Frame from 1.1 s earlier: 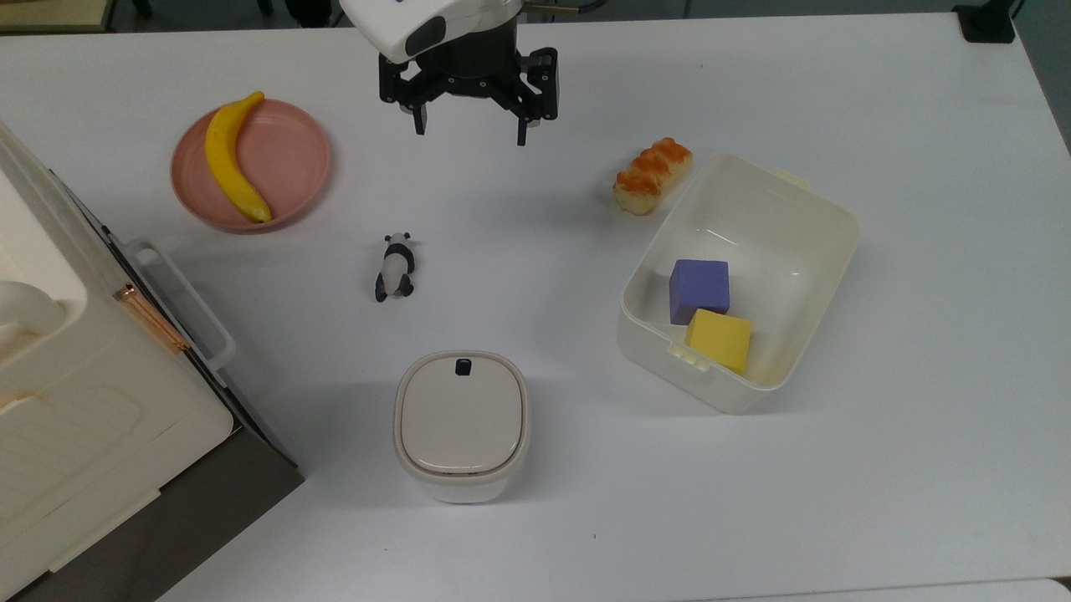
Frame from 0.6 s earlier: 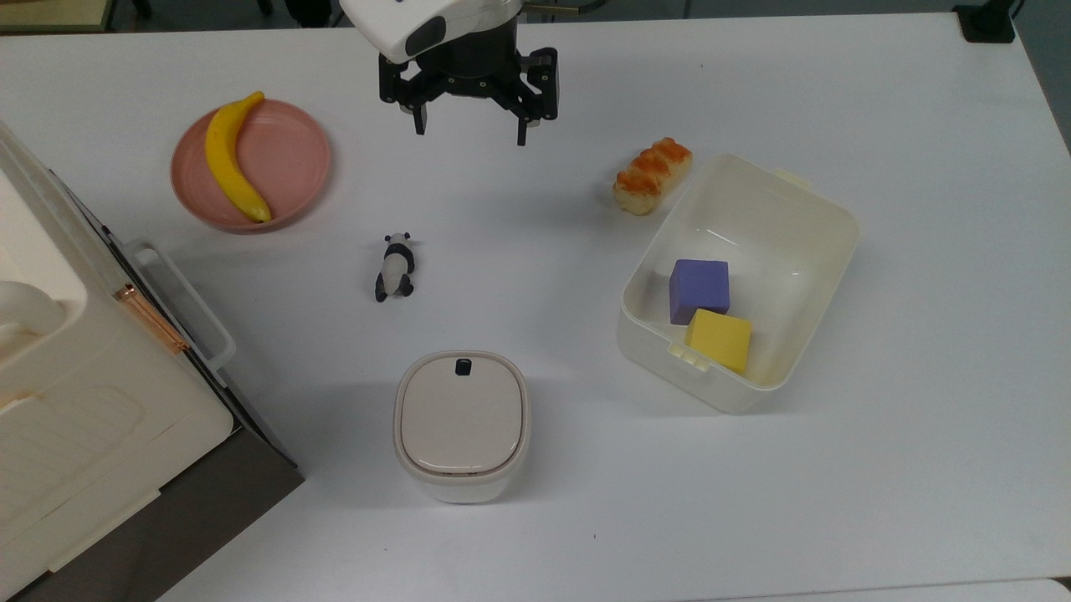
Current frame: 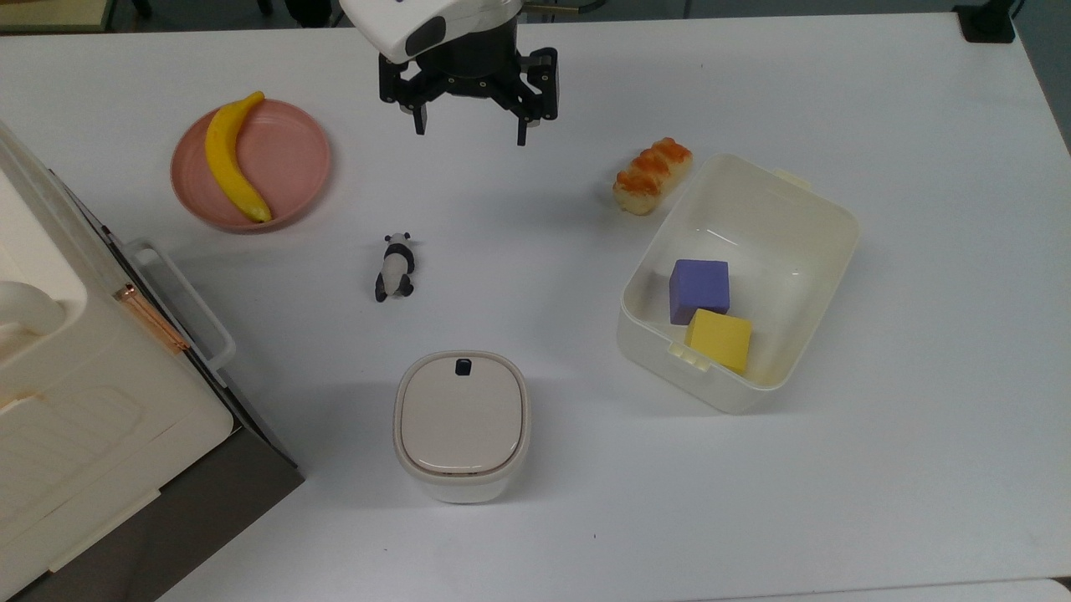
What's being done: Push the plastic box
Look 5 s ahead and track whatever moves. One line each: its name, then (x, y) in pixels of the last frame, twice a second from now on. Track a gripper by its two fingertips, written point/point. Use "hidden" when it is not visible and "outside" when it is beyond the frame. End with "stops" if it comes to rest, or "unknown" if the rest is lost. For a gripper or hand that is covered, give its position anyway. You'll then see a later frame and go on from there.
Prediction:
translucent plastic box: (738, 284) (738, 284) (738, 284) (738, 284) (738, 284) (738, 284) (741, 286) (760, 298) (784, 311) stops
purple cube: (699, 291) (699, 291) (699, 291) (699, 291) (699, 291) (699, 291) (703, 293) (721, 302) (744, 314) stops
yellow cube: (718, 343) (718, 343) (718, 343) (718, 343) (718, 343) (718, 343) (720, 344) (737, 355) (761, 367) stops
gripper: (427, 129)/(518, 139) (426, 130)/(517, 140) (428, 133)/(518, 142) (433, 136)/(523, 141) (502, 171)/(570, 132) (558, 214)/(605, 161) (619, 256)/(656, 203) (646, 272)/(683, 221) (679, 291)/(714, 240) (617, 256)/(671, 211) (453, 161)/(544, 152)

